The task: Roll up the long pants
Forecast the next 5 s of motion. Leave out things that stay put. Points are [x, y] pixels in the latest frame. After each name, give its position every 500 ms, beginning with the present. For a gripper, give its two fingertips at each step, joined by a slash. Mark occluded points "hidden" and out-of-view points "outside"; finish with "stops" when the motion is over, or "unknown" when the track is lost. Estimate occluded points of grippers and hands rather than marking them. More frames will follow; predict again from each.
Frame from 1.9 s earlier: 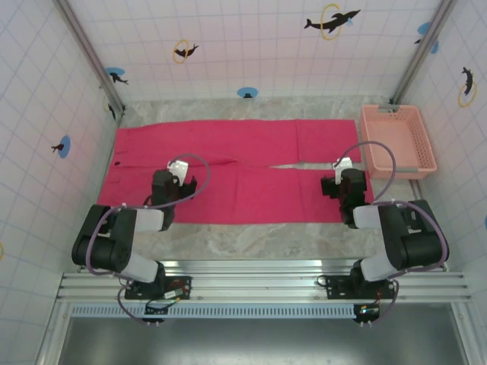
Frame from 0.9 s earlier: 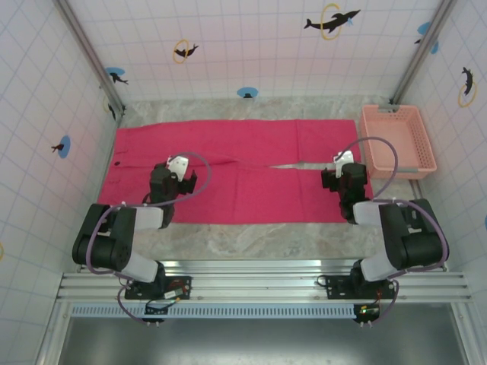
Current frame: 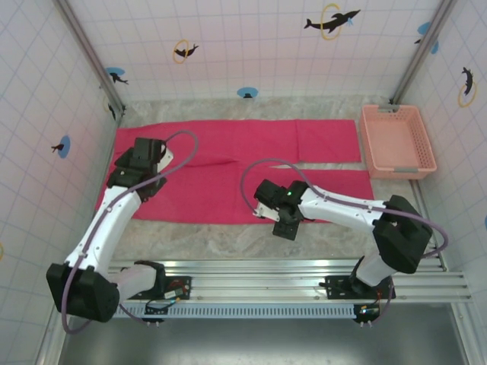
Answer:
pink long pants: [237, 172] [237, 172] [232, 171] [227, 167] [228, 164] [227, 163] [229, 170] [231, 177] [232, 180] [231, 168] [230, 161]
robot's left gripper: [128, 158]/[150, 178] [128, 162]/[150, 183] [147, 175]/[165, 198] [158, 184]/[174, 208] [173, 193]/[186, 216] [177, 199]/[189, 221] [172, 196]/[173, 196] [141, 202]/[142, 202] [135, 191]/[136, 191] [155, 153]/[155, 153] [160, 154]/[161, 155]
robot's right gripper: [285, 232]/[291, 210] [283, 227]/[287, 216] [281, 210]/[281, 210] [277, 177]/[277, 177] [281, 168]/[281, 168] [281, 161]/[281, 161] [291, 168]/[291, 168] [282, 205]/[282, 205] [280, 182]/[280, 182] [281, 142]/[281, 142] [272, 130]/[272, 130]

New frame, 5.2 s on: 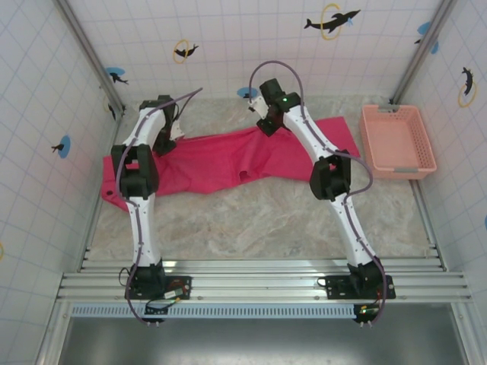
robot's left gripper: [156, 152]/[160, 156] [138, 145]/[157, 159] [130, 155]/[152, 171] [131, 180]/[153, 197] [131, 196]/[151, 211] [137, 205]/[138, 206] [115, 165]/[115, 165] [128, 160]/[128, 160] [110, 156]/[134, 163] [120, 156]/[143, 166] [124, 160]/[146, 170]
robot's right gripper: [268, 127]/[268, 126] [259, 128]/[273, 114] [310, 98]/[330, 89] [293, 117]/[311, 109] [302, 113]/[318, 108] [305, 112]/[321, 108] [306, 115]/[321, 110] [322, 130]/[339, 126] [329, 155]/[345, 153] [329, 165]/[341, 166] [334, 157]/[334, 157]

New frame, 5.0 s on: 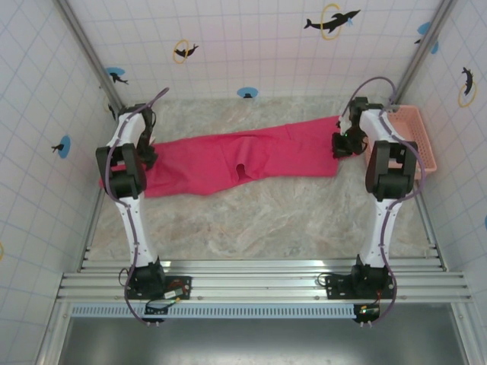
robot's left gripper: [124, 160]/[146, 170] [123, 163]/[145, 173] [119, 162]/[142, 174] [121, 162]/[144, 174] [122, 161]/[145, 172] [123, 158]/[146, 170] [123, 158]/[146, 170] [125, 159]/[148, 170] [124, 163]/[147, 173] [131, 172]/[156, 179] [136, 184]/[160, 190]
robot's right gripper: [334, 157]/[334, 157] [346, 100]/[347, 100] [336, 121]/[346, 124] [348, 119]/[361, 124] [344, 126]/[356, 131] [340, 131]/[340, 131] [348, 127]/[348, 127] [347, 153]/[354, 156] [349, 137]/[361, 141] [347, 148]/[354, 150] [338, 150]/[344, 151]

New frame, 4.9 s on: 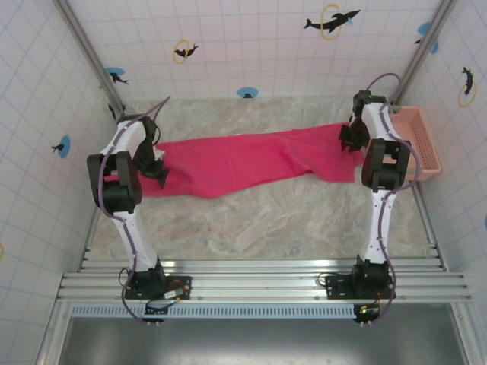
pink long pants: [234, 161] [229, 163] [221, 162] [220, 161] [218, 161] [219, 161] [220, 160] stops
robot's left gripper: [137, 183]/[162, 188] [118, 194]/[142, 197] [110, 188]/[134, 190] [109, 187]/[133, 189] [106, 188]/[131, 189] [107, 188]/[131, 189] [107, 188]/[131, 189] [107, 188]/[131, 189] [111, 184]/[135, 185] [114, 169]/[139, 176] [173, 152]/[196, 157]
robot's right gripper: [342, 149]/[348, 151] [326, 151]/[333, 153] [330, 154]/[338, 155] [332, 162]/[340, 163] [334, 160]/[343, 162] [333, 162]/[338, 163] [338, 152]/[339, 153] [338, 134]/[352, 137] [339, 164]/[354, 167] [342, 165]/[346, 166] [342, 143]/[344, 144]

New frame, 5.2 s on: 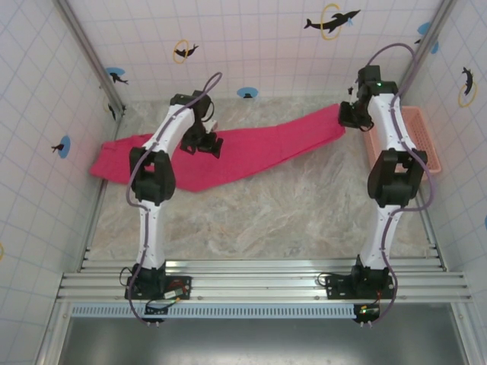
pink long pants: [221, 156] [234, 155] [268, 159] [247, 157] [232, 162] [232, 162] [231, 163] [233, 163] [237, 162] [241, 163] [240, 165]
robot's left gripper: [194, 154]/[217, 158] [216, 166]/[239, 164] [270, 166]/[290, 157] [144, 141]/[160, 123] [147, 171]/[164, 156] [144, 172]/[163, 158] [187, 172]/[210, 165] [195, 181]/[218, 176] [195, 176]/[218, 171] [205, 153]/[226, 147] [221, 138]/[238, 127]
robot's right gripper: [343, 124]/[345, 125] [356, 110]/[358, 111] [349, 89]/[351, 89] [251, 111]/[253, 111] [190, 159]/[193, 159] [216, 126]/[231, 128] [290, 140]/[306, 140] [283, 155]/[295, 155] [285, 157]/[286, 157] [290, 179]/[291, 179] [255, 213]/[269, 212]

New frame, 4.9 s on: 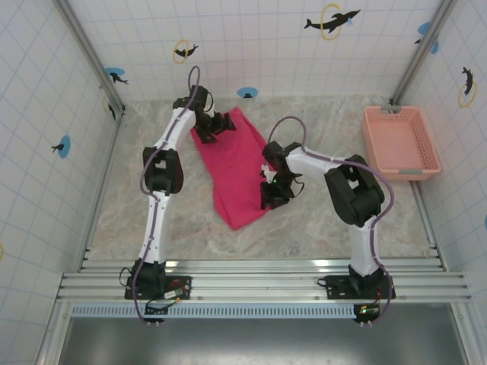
robot's left gripper: [218, 141]/[235, 131] [231, 129]/[245, 119] [225, 131]/[242, 125] [184, 142]/[207, 143] [181, 169]/[204, 172] [178, 172]/[201, 177] [179, 172]/[201, 178] [178, 171]/[199, 178] [176, 171]/[197, 179] [177, 170]/[197, 180] [183, 160]/[204, 173]
robot's right gripper: [264, 208]/[272, 208] [237, 215]/[253, 213] [282, 211]/[288, 194] [278, 209]/[281, 193] [272, 208]/[274, 201] [259, 225]/[263, 212] [271, 222]/[272, 208] [263, 214]/[264, 211] [253, 221]/[253, 219] [253, 202]/[255, 201] [254, 199]/[255, 199]

